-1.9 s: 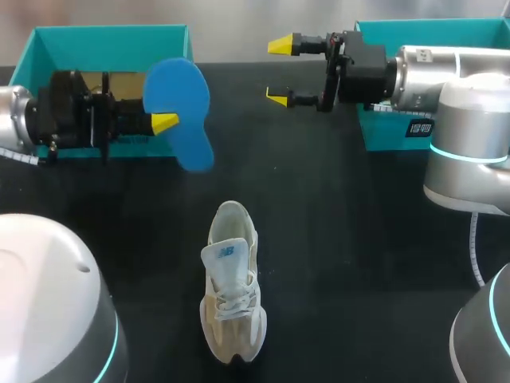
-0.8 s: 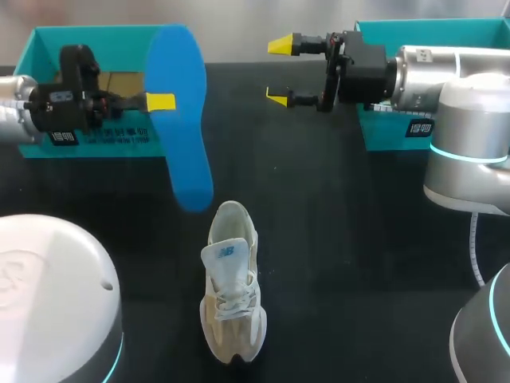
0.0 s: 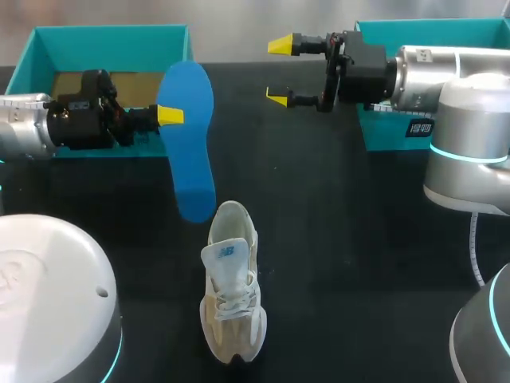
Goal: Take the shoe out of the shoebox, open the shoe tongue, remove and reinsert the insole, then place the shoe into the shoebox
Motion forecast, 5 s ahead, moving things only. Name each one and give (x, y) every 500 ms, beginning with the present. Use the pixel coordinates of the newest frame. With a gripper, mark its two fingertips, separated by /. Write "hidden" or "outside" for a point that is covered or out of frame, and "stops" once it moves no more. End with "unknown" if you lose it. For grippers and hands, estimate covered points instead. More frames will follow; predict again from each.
robot's right gripper: (266, 43)/(265, 83) (265, 45)/(265, 85) (251, 29)/(264, 73) (226, 6)/(255, 53) (198, 11)/(244, 48) (184, 18)/(240, 39) (161, 35)/(221, 42) (153, 24)/(214, 32) (191, 26)/(248, 46) (224, 47)/(272, 73) (241, 48)/(272, 85)

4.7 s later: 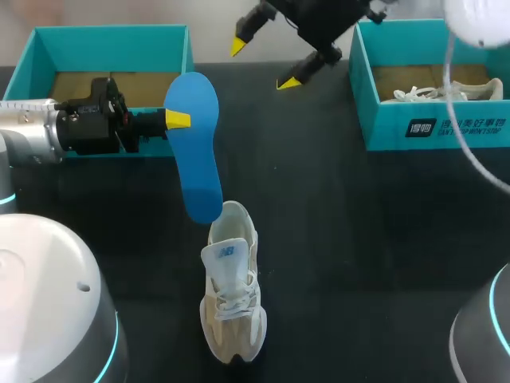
black and blue insole: (194, 144) (190, 135) (185, 127) (176, 110) (163, 89) (159, 87) (162, 92) (164, 97) (169, 96) (185, 111) (192, 117)
robot's left gripper: (188, 117)/(188, 115) (188, 117)/(188, 115) (185, 111)/(185, 109) (169, 93)/(169, 93) (154, 80)/(154, 82) (157, 84)/(157, 87) (156, 88)/(156, 92) (155, 94)/(156, 97) (163, 92)/(163, 94) (179, 99)/(179, 102) (182, 105)/(183, 107)
robot's right gripper: (230, 47)/(273, 77) (246, 53)/(270, 93) (258, 55)/(258, 97) (262, 57)/(255, 100) (264, 53)/(260, 98) (264, 54)/(259, 99) (264, 53)/(260, 98) (264, 53)/(259, 98) (264, 53)/(259, 98) (248, 75)/(250, 115) (231, 80)/(238, 121)

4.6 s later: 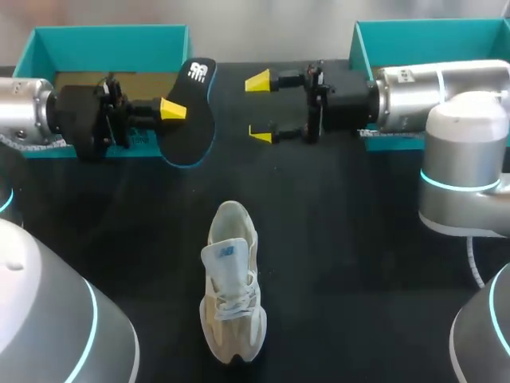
black and blue insole: (189, 115) (193, 118) (196, 121) (200, 123) stops
robot's left gripper: (183, 108)/(183, 110) (183, 104)/(183, 107) (192, 110)/(192, 112) (197, 118)/(197, 121) (198, 118)/(198, 120) (198, 118)/(199, 120) (198, 118)/(198, 120) (198, 118)/(198, 120) (198, 118)/(198, 120) (198, 118)/(198, 120) (192, 110)/(194, 129)
robot's right gripper: (243, 81)/(246, 121) (231, 81)/(237, 121) (218, 97)/(226, 132) (208, 113)/(218, 146) (198, 129)/(204, 144) (190, 129)/(196, 142) (193, 132)/(197, 144) (194, 132)/(198, 142) (194, 132)/(196, 139) (193, 133)/(194, 135) (193, 132)/(194, 134)

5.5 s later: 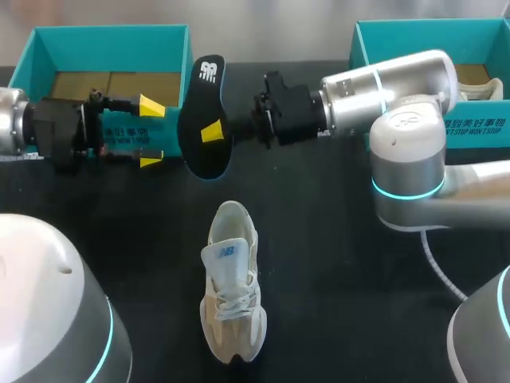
black and blue insole: (206, 121) (209, 119) (220, 126) (223, 128) (229, 136) (233, 145) (232, 151) (235, 156) stops
robot's left gripper: (162, 108)/(160, 148) (161, 109)/(159, 152) (156, 133)/(144, 181) (156, 140)/(138, 191) (162, 163)/(147, 209) (173, 187)/(158, 228) (183, 196)/(170, 235) (191, 211)/(179, 250) (198, 210)/(189, 250) (200, 211)/(192, 250) (201, 211)/(194, 249)
robot's right gripper: (199, 132)/(199, 133) (202, 130)/(203, 131) (215, 145)/(216, 146) (215, 150)/(216, 150) (223, 159)/(224, 159) (226, 167)/(226, 167) (223, 173)/(223, 173) (227, 180)/(227, 180) stops

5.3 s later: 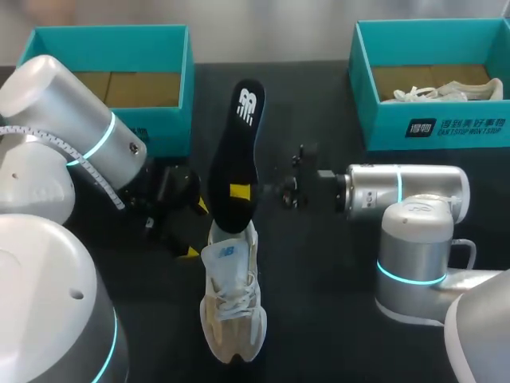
black and blue insole: (237, 160) (232, 160) (234, 163) (236, 166) (235, 172) (233, 180) (232, 190) (231, 199) (232, 211) stops
robot's right gripper: (227, 185)/(227, 185) (222, 189)/(223, 188) (225, 191)/(225, 190) (228, 194)/(228, 193) (226, 199)/(226, 199) (224, 208)/(224, 208) (221, 216)/(221, 216) (223, 227)/(224, 226) (224, 241)/(224, 240) (222, 243)/(222, 242) (223, 241)/(225, 238)

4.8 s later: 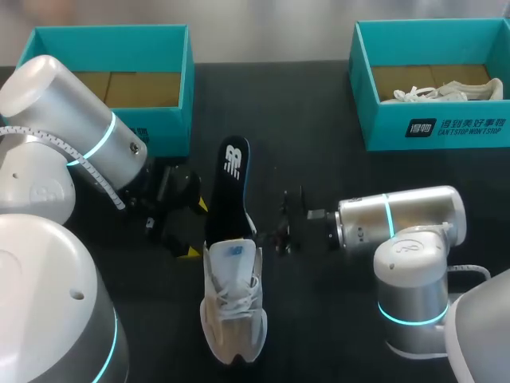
black and blue insole: (229, 213) (232, 212) (231, 211) (231, 210) (230, 209) (229, 209) (229, 212) (230, 227) (232, 238) stops
robot's right gripper: (224, 240)/(224, 240) (222, 242)/(225, 237) (220, 238)/(224, 232) (217, 232)/(221, 225) (213, 224)/(217, 217) (209, 215)/(213, 209) (210, 211)/(211, 211) (213, 227)/(213, 226) (214, 245)/(214, 244) (210, 241)/(213, 234) (211, 225)/(214, 217)

